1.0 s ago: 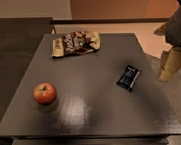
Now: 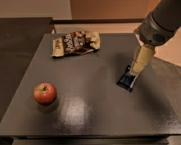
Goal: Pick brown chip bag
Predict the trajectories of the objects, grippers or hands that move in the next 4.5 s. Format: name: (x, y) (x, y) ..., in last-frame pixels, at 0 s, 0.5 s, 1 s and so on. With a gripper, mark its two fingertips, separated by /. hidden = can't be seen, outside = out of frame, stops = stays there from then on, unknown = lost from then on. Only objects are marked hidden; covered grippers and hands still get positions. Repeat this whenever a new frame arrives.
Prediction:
robot gripper: (133, 74)/(133, 63) (115, 68)/(115, 57) (99, 61)/(99, 52) (90, 55)/(90, 46) (87, 51)/(88, 42) (86, 49)/(87, 41) (86, 49)/(86, 42) (85, 48)/(86, 44) (85, 45)/(85, 42) (86, 38)/(87, 36)

